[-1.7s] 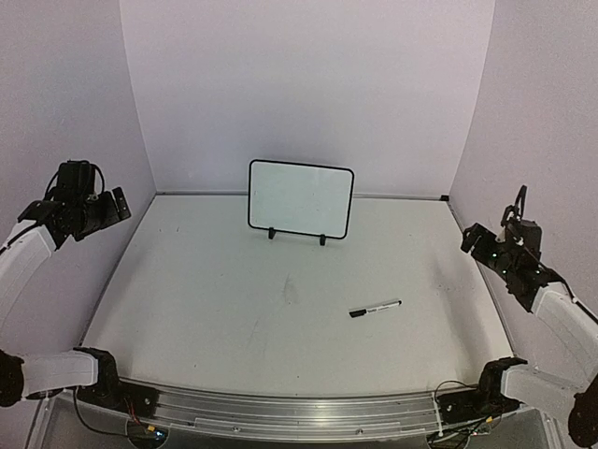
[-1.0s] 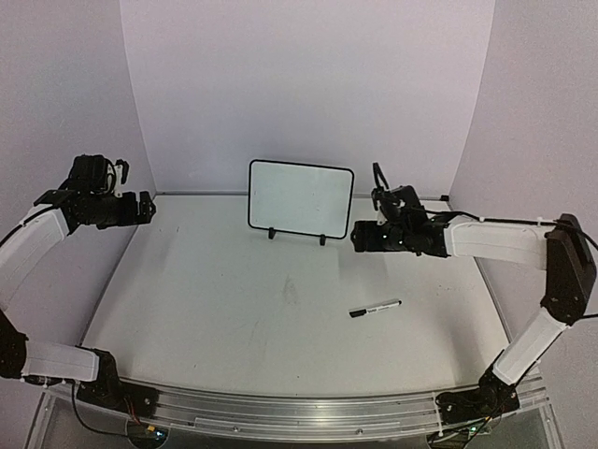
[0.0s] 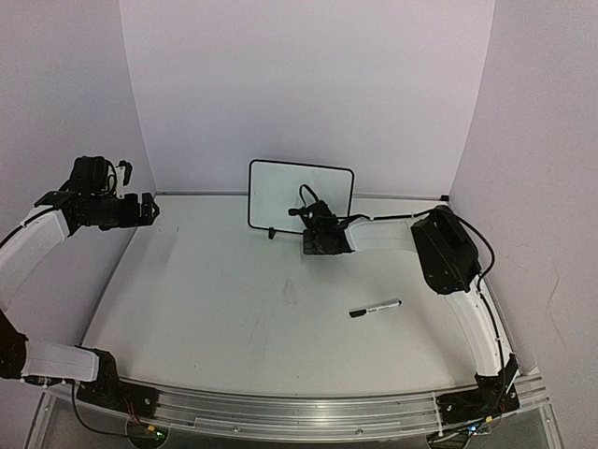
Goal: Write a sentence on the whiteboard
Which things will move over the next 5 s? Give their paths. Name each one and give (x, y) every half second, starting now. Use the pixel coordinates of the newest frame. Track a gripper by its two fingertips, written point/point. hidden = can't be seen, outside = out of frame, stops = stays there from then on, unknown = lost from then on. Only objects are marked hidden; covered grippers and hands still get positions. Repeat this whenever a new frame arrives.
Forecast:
black-framed whiteboard: (300, 199) (300, 199) (300, 200) (303, 210) (306, 226) (301, 242) (297, 248) stops
left gripper: (159, 212)/(156, 210) (159, 213)/(157, 210) (160, 213)/(157, 210) (150, 207)/(148, 205) (137, 200)/(134, 197) stops
right gripper: (305, 237)/(315, 233) (308, 237)/(315, 233) (311, 237)/(316, 234) (316, 247)/(321, 244) (322, 266)/(326, 263) (319, 283)/(324, 280) (317, 290)/(323, 284) (337, 291)/(346, 285) (373, 292)/(384, 287) (379, 298)/(387, 292) (380, 302)/(376, 296)

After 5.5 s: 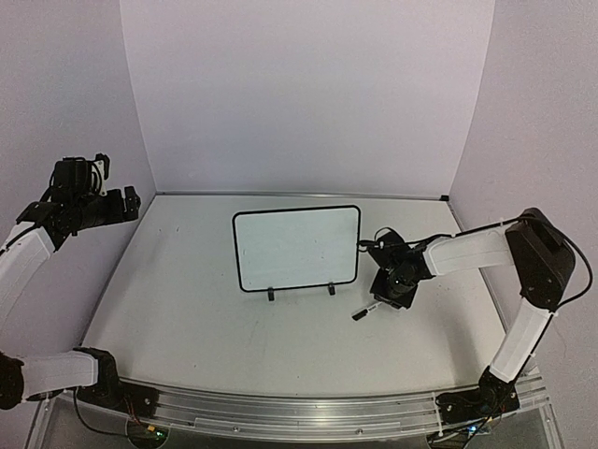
white marker: (377, 305) (383, 300) (386, 265) (370, 221) (348, 206) (347, 204) (348, 204) (348, 231) (348, 264) (348, 283) (354, 283)
black marker cap: (360, 315) (377, 317) (378, 284) (360, 244) (336, 230) (334, 228) (334, 227) (327, 253) (319, 283) (316, 298) (322, 297)
left gripper: (140, 202)/(137, 199) (148, 200)/(145, 197) (204, 200)/(201, 197) (291, 214)/(288, 211) (332, 230)/(330, 225) (341, 235)/(335, 228) (342, 235)/(337, 229) (332, 261)/(329, 256) (322, 292)/(319, 286) (317, 309)/(315, 302) (322, 308)/(320, 301)
right gripper: (383, 302)/(376, 297) (382, 291)/(388, 292) (387, 254)/(392, 253) (373, 208)/(377, 203) (351, 192)/(355, 188) (349, 191)/(353, 187) (349, 191)/(354, 187) (354, 209)/(358, 204) (358, 233)/(361, 227) (353, 272)/(348, 264) (351, 284)/(348, 277)

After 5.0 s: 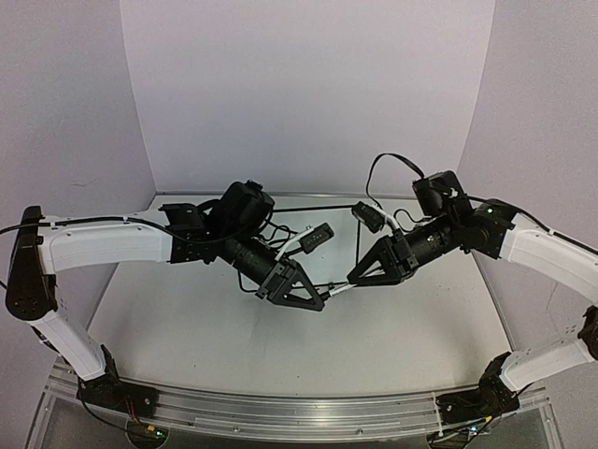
white marker: (354, 283) (355, 284) (355, 285) (358, 280) (366, 268) (383, 252) (399, 239) (402, 244) (408, 243) (412, 238) (382, 250)
black marker cap: (322, 297) (322, 299) (322, 300) (317, 300) (296, 299) (269, 310) (260, 330) (260, 335) stops
left gripper: (322, 308)/(320, 301) (322, 309)/(320, 303) (322, 311)/(320, 304) (317, 311)/(315, 305) (297, 311)/(295, 304) (271, 321)/(268, 314) (263, 338)/(259, 332) (268, 342)/(258, 333) (264, 330)/(252, 319) (242, 286)/(236, 277) (228, 248)/(224, 242)
right gripper: (351, 284)/(348, 277) (347, 290)/(344, 283) (343, 294)/(341, 288) (351, 286)/(349, 280) (367, 271)/(365, 265) (382, 255)/(380, 249) (394, 241)/(394, 236) (394, 246)/(395, 240) (401, 245)/(401, 239) (405, 240)/(405, 235) (375, 252)/(375, 246)

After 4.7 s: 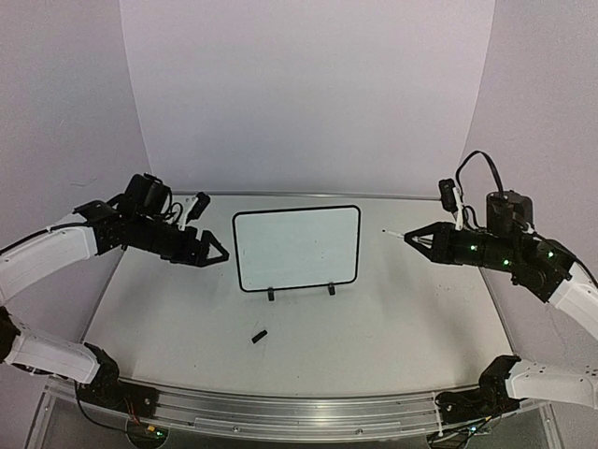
white marker: (411, 238) (357, 261) (293, 248) (276, 236) (272, 234) (273, 234) (271, 237) (271, 230) (272, 233) (275, 244) (275, 235)
left gripper: (229, 258)/(225, 252) (227, 239)/(223, 233) (238, 229)/(233, 224) (240, 231)/(238, 226) (242, 233)/(240, 228) stops
right gripper: (405, 239)/(405, 234) (349, 263)/(349, 258) (284, 250)/(285, 246) (268, 238)/(269, 233) (264, 235)/(266, 230) (264, 235)/(266, 230) (263, 239)/(264, 234) (263, 231)/(264, 227) (263, 234)/(265, 230) (267, 246)/(269, 241) (266, 236)/(267, 232)

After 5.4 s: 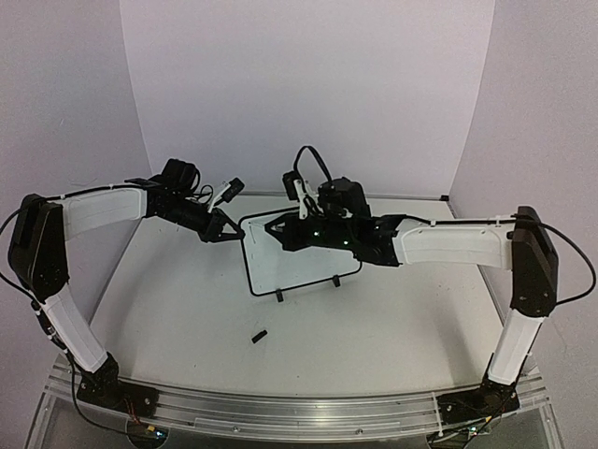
white marker: (274, 227) (274, 228) (275, 230) (278, 235) (275, 235) (280, 242) (288, 245) (298, 230) (293, 230) (288, 232) (289, 240)
right gripper: (264, 228)/(266, 224) (265, 229)/(267, 225) (267, 231)/(269, 227) (270, 235)/(272, 232) (267, 236)/(268, 232) (272, 244)/(273, 239) (280, 246)/(282, 241) (289, 231)/(290, 227) (283, 231)/(285, 226) (278, 234)/(280, 229) (280, 242)/(281, 237)

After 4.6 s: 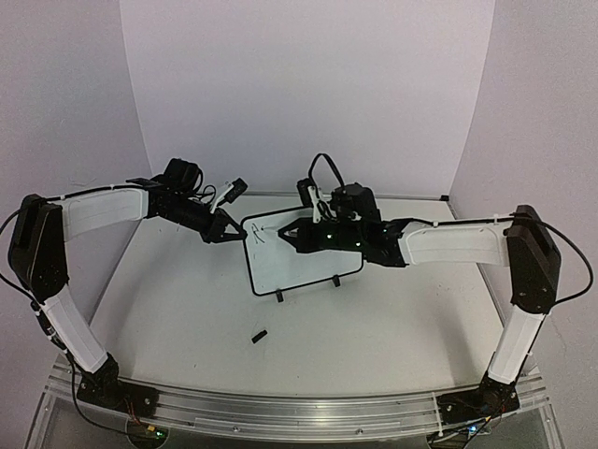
white marker: (287, 233) (290, 242) (288, 234) (287, 226) (292, 229) (296, 229) (300, 230) (294, 229) (293, 234) (299, 246) (297, 248)
right gripper: (278, 235)/(279, 230) (281, 244)/(282, 239) (279, 236)/(280, 231) (278, 227)/(278, 223) (283, 230)/(283, 225) (287, 229)/(288, 225) (290, 231)/(291, 226) (284, 230)/(286, 226) (284, 235)/(286, 231) (290, 248)/(291, 243) (288, 250)/(289, 245)

